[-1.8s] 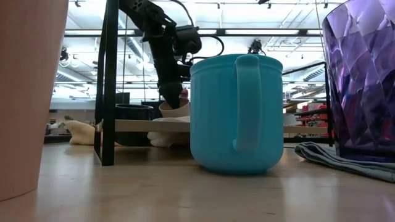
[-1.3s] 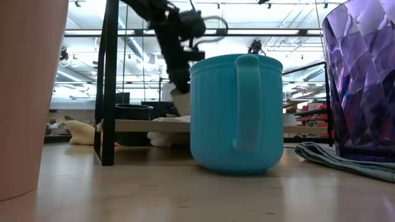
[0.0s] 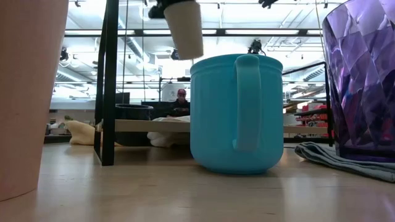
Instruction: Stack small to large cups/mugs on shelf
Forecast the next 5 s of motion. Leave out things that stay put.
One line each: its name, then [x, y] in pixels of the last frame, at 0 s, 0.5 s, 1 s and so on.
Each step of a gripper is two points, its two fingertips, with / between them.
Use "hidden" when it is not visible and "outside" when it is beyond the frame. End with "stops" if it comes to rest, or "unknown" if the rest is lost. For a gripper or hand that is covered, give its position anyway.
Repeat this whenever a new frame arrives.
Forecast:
cream plastic cup: [185, 31] [196, 56] [201, 75] [203, 84] [204, 87] [204, 97] stops
robot's left gripper: [179, 35]/[179, 35] [188, 58]/[188, 58] [194, 77]/[194, 77] [198, 82]/[198, 82] [194, 89]/[194, 89] [200, 96]/[200, 96] [196, 96]/[196, 96] [195, 97]/[196, 96] [192, 98]/[197, 95] [192, 89]/[199, 85] [195, 76]/[202, 71]
robot's right gripper: [259, 4]/[262, 7] outside/[268, 4] outside/[271, 1] outside/[271, 1] stops

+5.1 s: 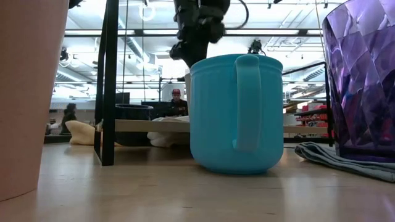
robot's left gripper: [196, 73]/[203, 66] [203, 32]/[209, 23] [182, 12]/[186, 7] [178, 12]/[182, 8] outside outside outside stops
robot's right gripper: outside/[274, 3] outside/[274, 3] outside outside outside outside outside outside outside outside/[263, 16] [295, 39]/[271, 53]

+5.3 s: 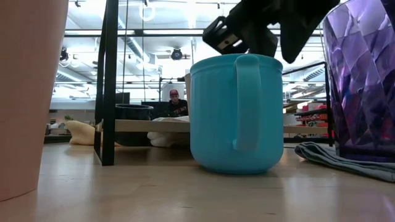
turquoise mug: [236, 114] [235, 114] [226, 110] [208, 77] [189, 37] [172, 38] [164, 55] [156, 72] [152, 80] [149, 86] [146, 91]
robot's right gripper: [289, 56]/[265, 68] [274, 63]/[251, 75] [264, 82]/[249, 89] [223, 60]/[222, 60] [205, 5]/[204, 5] [177, 25]/[177, 25] [168, 30]/[168, 31] [164, 57]/[164, 57] [151, 56]/[151, 56] [152, 64]/[152, 64] [152, 72]/[152, 72]

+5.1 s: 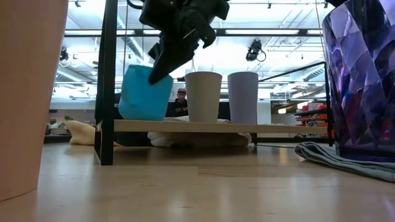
turquoise mug: [145, 93] [147, 93] [149, 94] [151, 94] [152, 95] [153, 95] [151, 95] stops
robot's right gripper: [151, 78]/[151, 78] [152, 81]/[152, 82] [158, 83]/[158, 83] [159, 83]/[157, 84] [155, 81]/[152, 83] [149, 76]/[145, 78] [146, 75]/[142, 76] [142, 72]/[139, 74] [144, 69]/[141, 71] [150, 60]/[147, 63] [204, 3]/[197, 12]

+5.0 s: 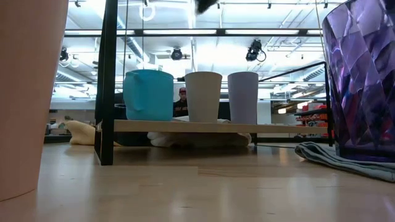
robot's left gripper: outside outside outside outside [150, 1]/outside [163, 49]/[167, 48] [172, 60]/[173, 57] [156, 73]/[162, 70] [129, 92]/[132, 91] [125, 98]/[130, 99] [133, 100]/[137, 100]
robot's right gripper: [204, 3]/[197, 12] outside outside outside outside outside outside outside stops

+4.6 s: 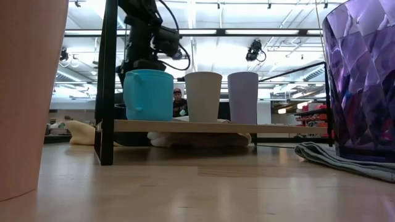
black mug: [133, 125] [133, 125] [133, 125] [133, 125] [133, 125] [132, 125] [132, 125] [134, 117] [142, 97] [151, 69] [171, 22]
robot's left gripper: [128, 99]/[133, 100] [133, 100]/[137, 100] [135, 100]/[139, 100] [140, 101]/[145, 101] [137, 101]/[142, 100] [134, 102]/[137, 101] [126, 111]/[127, 110] [120, 117]/[120, 117] [126, 108]/[126, 108] [143, 65]/[144, 65] [162, 17]/[162, 17]

